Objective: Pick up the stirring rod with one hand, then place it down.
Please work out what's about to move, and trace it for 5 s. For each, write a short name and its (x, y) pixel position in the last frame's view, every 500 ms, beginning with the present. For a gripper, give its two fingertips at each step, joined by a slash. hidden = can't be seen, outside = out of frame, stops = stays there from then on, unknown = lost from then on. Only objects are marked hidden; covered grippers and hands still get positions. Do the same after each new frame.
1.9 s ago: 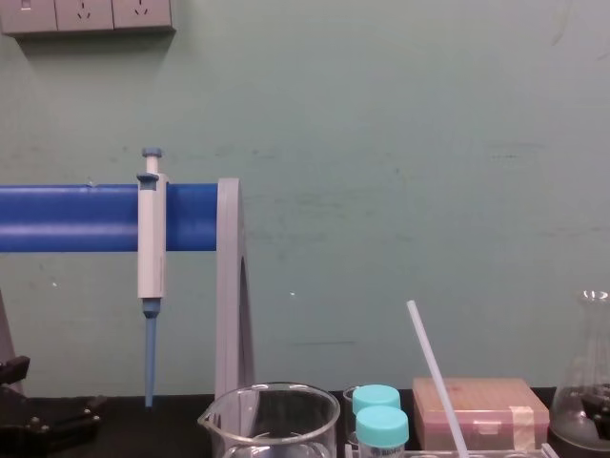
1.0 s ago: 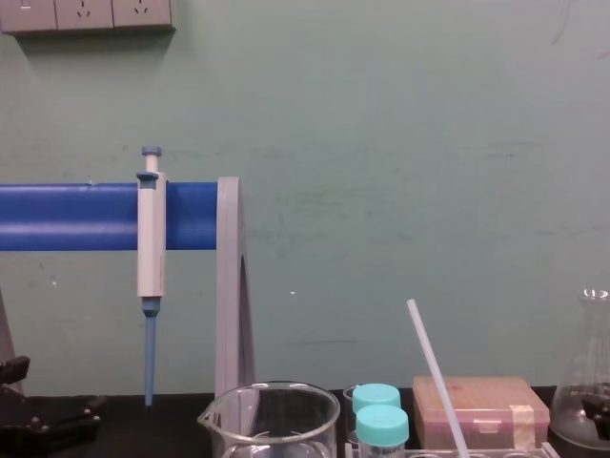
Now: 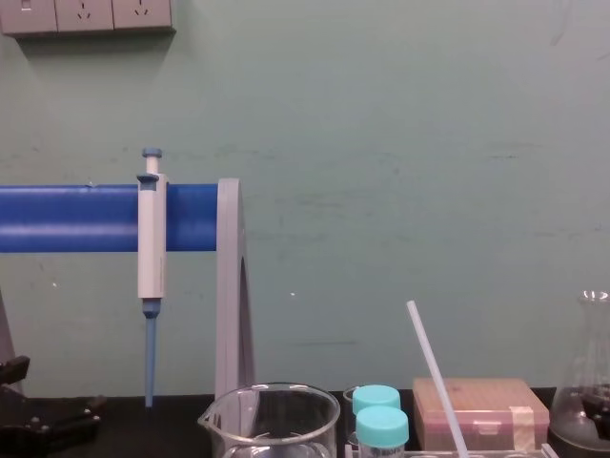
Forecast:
translucent white stirring rod: (452, 422) (452, 422) (452, 422) (452, 422) (452, 422) (452, 422) (452, 422) (451, 421) (456, 385) (464, 325) (507, 239)
right black gripper: (584, 403)/(608, 389) (528, 346)/(582, 329) (465, 316)/(535, 301) (412, 332)/(479, 322) (386, 359)/(451, 348) (385, 363)/(441, 354) (398, 360)/(433, 355) (414, 359)/(426, 356) (423, 322)/(437, 319) (440, 260)/(455, 257) (487, 173)/(504, 170)

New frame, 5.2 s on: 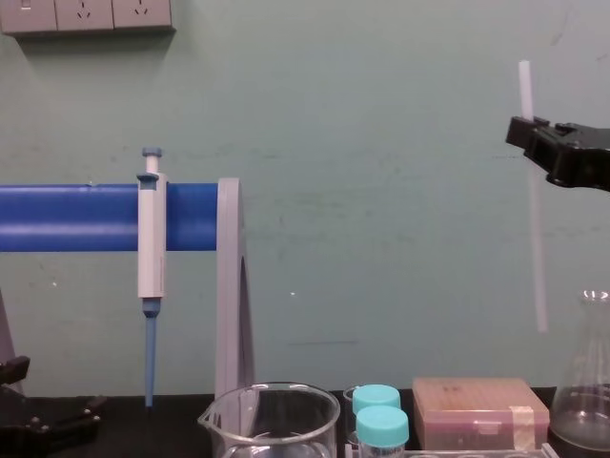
translucent white stirring rod: (534, 197) (549, 207) (545, 213) (543, 218) (543, 219) (542, 220) (540, 221) (539, 221) (539, 222) (535, 222) (513, 240)
right black gripper: (514, 132)/(532, 129) (527, 143)/(545, 139) (523, 148)/(541, 145) (521, 152)/(539, 149) (521, 154)/(539, 151) (520, 154)/(538, 151) (518, 155)/(536, 152) (517, 156)/(535, 153) (517, 156)/(535, 153) (514, 155)/(533, 153) (497, 168)/(516, 168)

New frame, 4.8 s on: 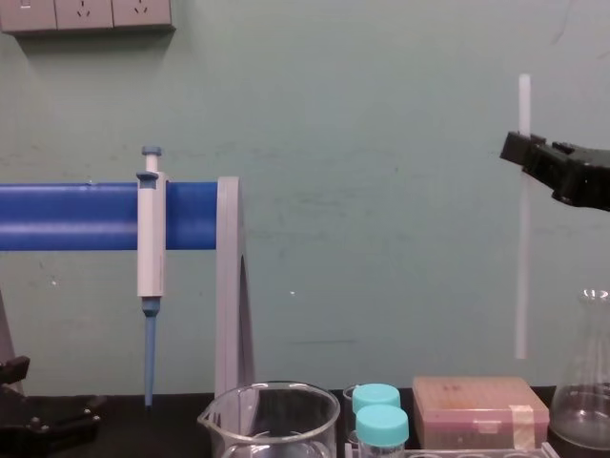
translucent white stirring rod: (523, 217) (497, 275) (481, 314) (469, 350) (466, 383) (462, 406) (452, 419) stops
right black gripper: (508, 146)/(527, 145) (480, 202)/(499, 201) (462, 244)/(480, 242) (450, 282)/(467, 280) (445, 315)/(462, 313) (441, 338)/(458, 336) (437, 345)/(454, 340) (426, 348)/(457, 340) (436, 324)/(486, 315) (503, 327)/(556, 317) (559, 345)/(608, 334)

